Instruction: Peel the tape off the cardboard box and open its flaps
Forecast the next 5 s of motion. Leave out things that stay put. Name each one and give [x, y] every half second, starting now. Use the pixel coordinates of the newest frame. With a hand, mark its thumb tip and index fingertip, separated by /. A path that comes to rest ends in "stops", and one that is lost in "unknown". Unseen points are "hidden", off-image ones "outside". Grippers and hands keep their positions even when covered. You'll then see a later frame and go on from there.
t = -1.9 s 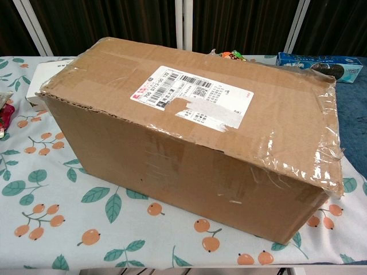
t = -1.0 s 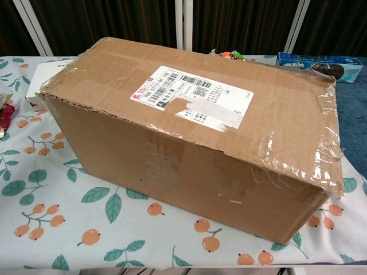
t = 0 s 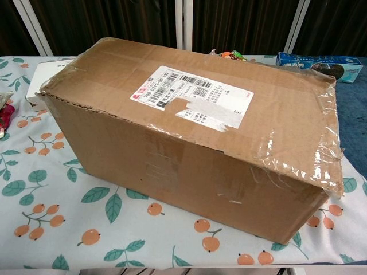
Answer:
brown cardboard box: [190, 139] [191, 137] [193, 130] [197, 119] [194, 129] [189, 143] stops
left robot hand: outside [139, 29]/[160, 41] [137, 23]/[155, 32] outside outside outside outside outside outside outside outside
right robot hand: outside outside outside outside outside outside outside [362, 135]/[306, 8] [345, 136]/[290, 15] [331, 139]/[277, 25] [320, 133]/[268, 30]

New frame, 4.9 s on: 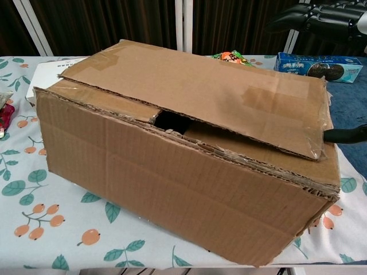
brown cardboard box: [188, 145] [183, 142] [184, 131] [186, 127] [183, 138] [182, 141] [182, 141] [182, 141] [187, 141] [198, 142] [207, 141]
right robot hand: [321, 136]/[267, 29] [316, 123]/[273, 33] [324, 72]/[294, 6] outside outside outside [264, 30]/[212, 66] [228, 64]/[186, 89] [219, 72]/[186, 95] [225, 53]/[204, 87] [285, 19]/[258, 43]

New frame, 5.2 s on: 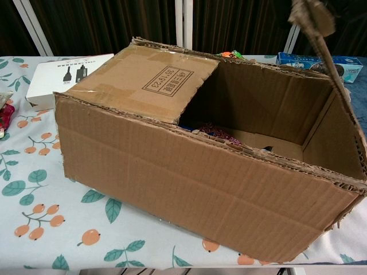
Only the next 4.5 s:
brown cardboard box: [210, 141] [212, 141] [212, 142] [212, 143] [212, 143] [210, 143] [201, 137] [195, 132] [191, 132] [196, 137]
right robot hand: [321, 7]/[290, 20] outside outside outside [237, 91]/[187, 7] [195, 101]/[137, 26] [155, 47]/[105, 0] [123, 5]/[80, 0] outside outside

